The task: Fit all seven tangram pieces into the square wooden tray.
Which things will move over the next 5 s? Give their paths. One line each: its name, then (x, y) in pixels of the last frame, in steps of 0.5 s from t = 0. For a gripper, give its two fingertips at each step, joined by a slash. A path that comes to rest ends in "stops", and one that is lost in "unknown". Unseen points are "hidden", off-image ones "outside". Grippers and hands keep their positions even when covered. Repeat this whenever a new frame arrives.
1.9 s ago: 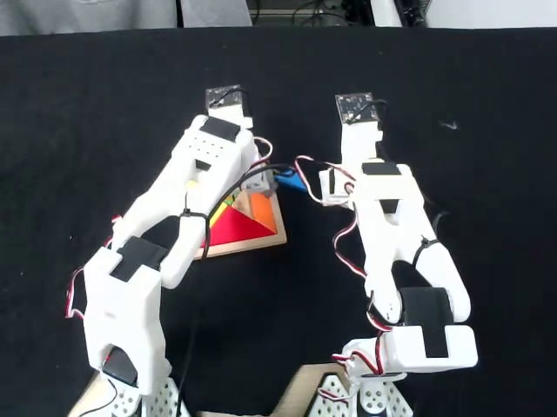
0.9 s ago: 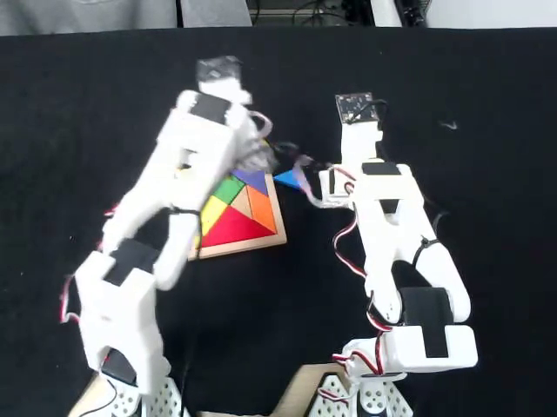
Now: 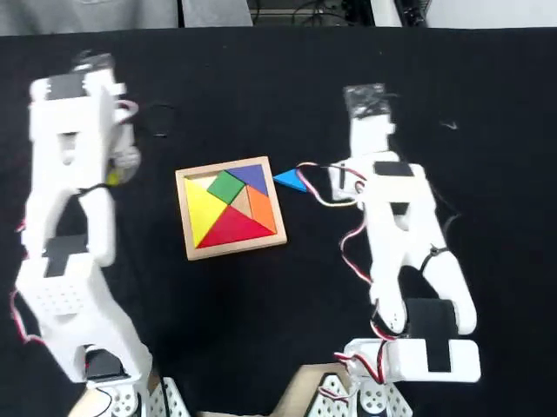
blue small triangle: (291, 180) (291, 180) (291, 181) (291, 182) hidden (292, 189) (293, 190) (277, 182) (239, 173) (209, 174) (202, 175)
left gripper: (101, 184)/(106, 184) (72, 223)/(77, 223) (88, 246)/(94, 245) (94, 245)/(99, 244) (94, 245)/(99, 244) (94, 245)/(99, 244) (94, 245)/(99, 244) (93, 247)/(98, 246) (84, 258)/(89, 257) (79, 263)/(84, 262) (79, 263)/(84, 262)
right gripper: (357, 202)/(363, 202) (319, 189)/(328, 185) (300, 186)/(317, 175) (293, 192)/(309, 176) (289, 195)/(303, 178) (290, 195)/(298, 183) (291, 195)/(299, 183) (275, 187)/(283, 175) (239, 180)/(242, 167) (211, 181)/(211, 168) (205, 182)/(205, 169)

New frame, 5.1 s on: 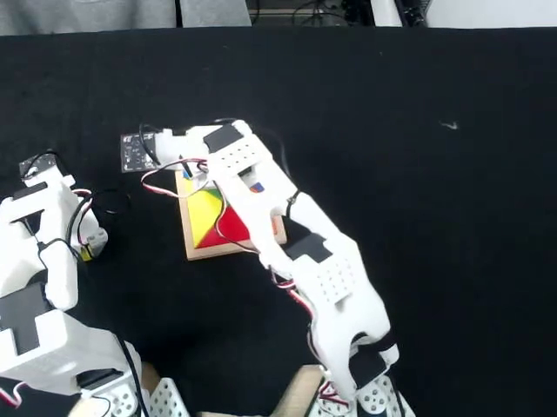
blue small triangle: (201, 175) (203, 179) (201, 182) (204, 180) (205, 180) (205, 180) (205, 180) (209, 179) (214, 179) stops
left gripper: (79, 263)/(84, 262) (79, 263)/(84, 262) (79, 263)/(84, 262) (79, 263)/(84, 262) (98, 247)/(103, 246) (122, 226)/(127, 226) (146, 206)/(151, 206) (142, 171)/(147, 171) (131, 134)/(136, 133) (96, 132)/(101, 132) (24, 186)/(30, 186)
right gripper: (205, 182)/(205, 169) (205, 185)/(205, 173) (205, 188)/(203, 175) (207, 187)/(206, 173) (243, 188)/(246, 175) (289, 189)/(297, 180) (334, 191)/(347, 184) (355, 178)/(368, 173) (371, 161)/(381, 158) (395, 161)/(404, 159) (431, 185)/(443, 183)

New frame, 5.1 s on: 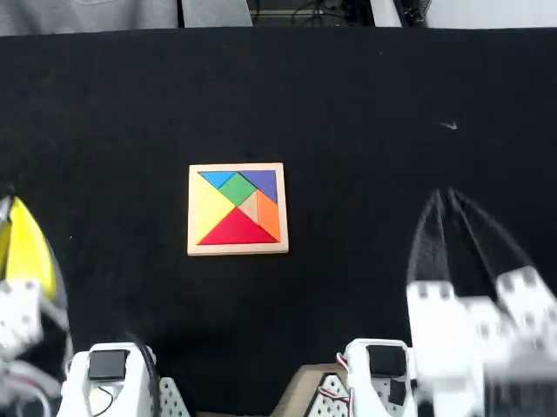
left gripper: (10, 196)/(16, 197) (50, 238)/(56, 239) (83, 212)/(89, 213) (113, 194)/(119, 194) (123, 226)/(129, 226) (127, 272)/(132, 272) (124, 295)/(129, 294) stops
right gripper: (438, 189)/(451, 188) (419, 243)/(430, 241) (391, 206)/(400, 204) (369, 175)/(377, 173) (334, 208)/(341, 205) (335, 263)/(342, 260) (354, 285)/(360, 283) (363, 287)/(369, 286) (369, 287)/(375, 287) stops

